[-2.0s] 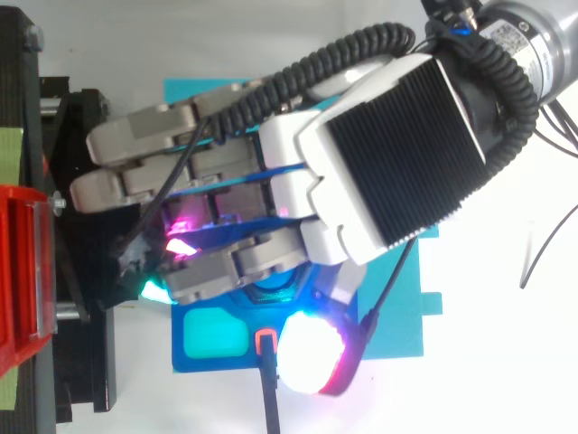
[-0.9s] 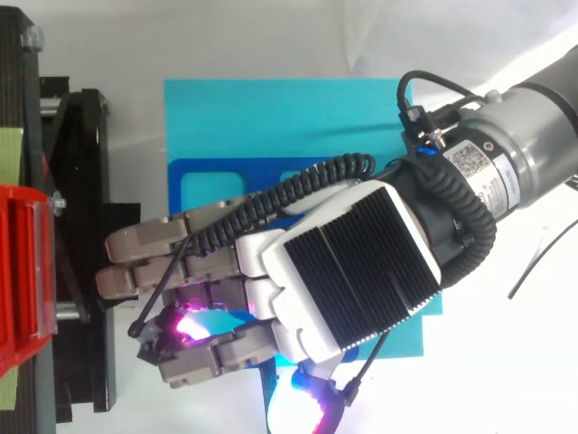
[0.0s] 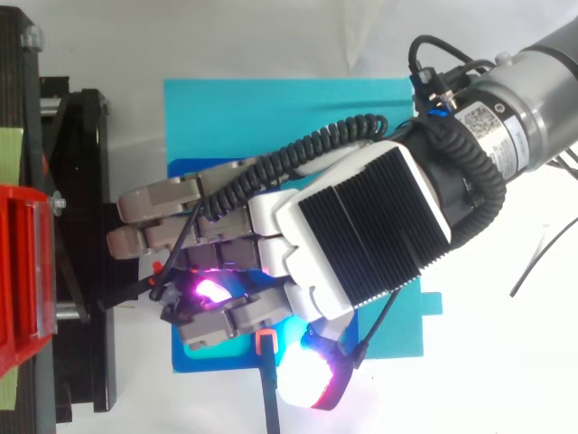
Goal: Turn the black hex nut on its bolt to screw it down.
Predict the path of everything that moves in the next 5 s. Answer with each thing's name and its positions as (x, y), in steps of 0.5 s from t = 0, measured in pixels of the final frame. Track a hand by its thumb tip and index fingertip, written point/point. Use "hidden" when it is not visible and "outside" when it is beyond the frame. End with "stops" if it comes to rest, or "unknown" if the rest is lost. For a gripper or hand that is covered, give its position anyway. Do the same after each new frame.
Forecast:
five-fingered robot hand: (298, 380)/(182, 335) (300, 372)/(182, 321) (303, 363)/(185, 309) (310, 345)/(192, 290) (322, 320)/(204, 264) (323, 337)/(200, 285) (304, 401)/(170, 360) (296, 423)/(163, 385) (296, 417)/(172, 376) (295, 412)/(181, 367) (297, 401)/(187, 360)

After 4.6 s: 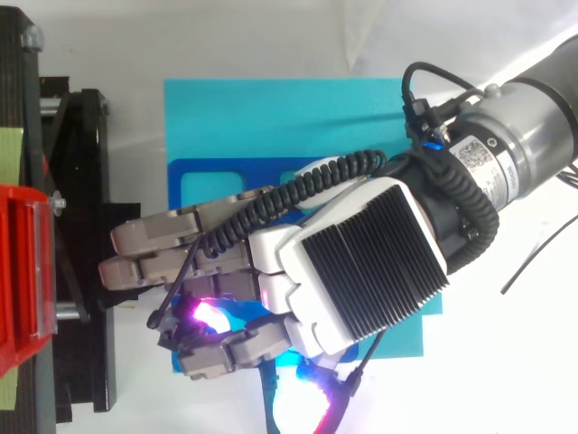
five-fingered robot hand: (295, 410)/(182, 365) (297, 398)/(188, 359) (299, 386)/(194, 352) (298, 373)/(199, 346) (291, 358)/(203, 343) (284, 344)/(206, 339) (282, 342)/(208, 335) (281, 339)/(211, 332) (282, 339)/(212, 330) (289, 345)/(213, 329) (301, 356)/(211, 330)

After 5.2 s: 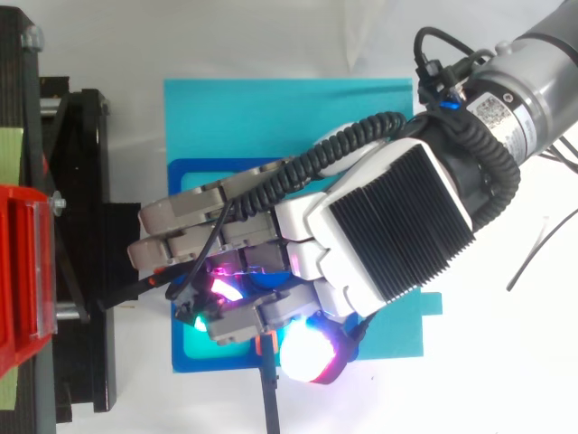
five-fingered robot hand: (301, 355)/(211, 330) (322, 380)/(226, 351) (315, 367)/(226, 352) (308, 360)/(225, 356) (305, 364)/(221, 357) (303, 356)/(220, 346) (301, 347)/(219, 336) (303, 337)/(221, 323) (304, 326)/(223, 310) (309, 315)/(225, 292) (320, 304)/(226, 268)

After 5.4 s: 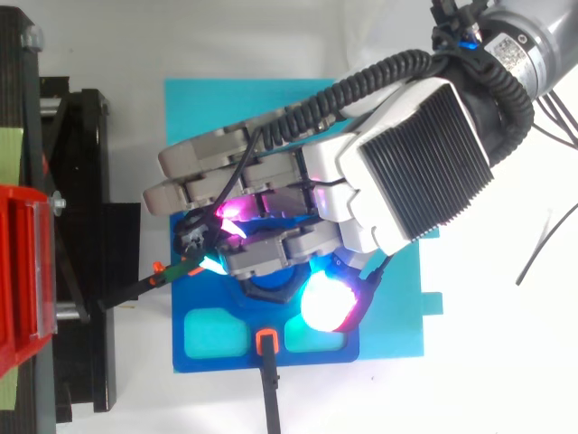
five-fingered robot hand: (322, 305)/(228, 266) (311, 345)/(210, 320) (299, 378)/(198, 366) (293, 373)/(201, 366) (312, 372)/(220, 361) (311, 362)/(221, 350) (306, 354)/(219, 343) (295, 334)/(219, 337) (293, 331)/(219, 335) (290, 328)/(219, 333) (327, 327)/(239, 313)

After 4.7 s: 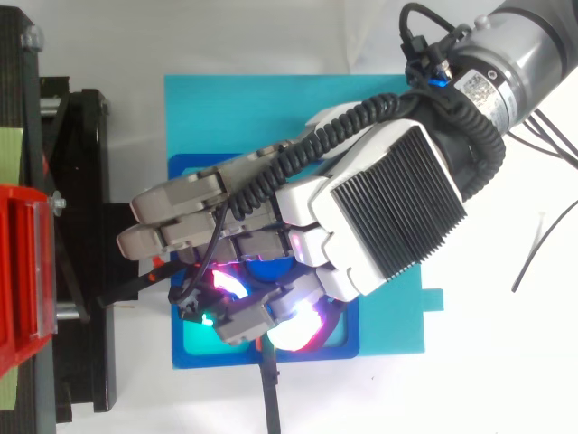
five-fingered robot hand: (289, 327)/(219, 332) (352, 327)/(253, 301) (414, 327)/(288, 271) (483, 312)/(355, 241) (562, 274)/(469, 214) (576, 267)/(472, 207) (576, 258)/(461, 199) stops

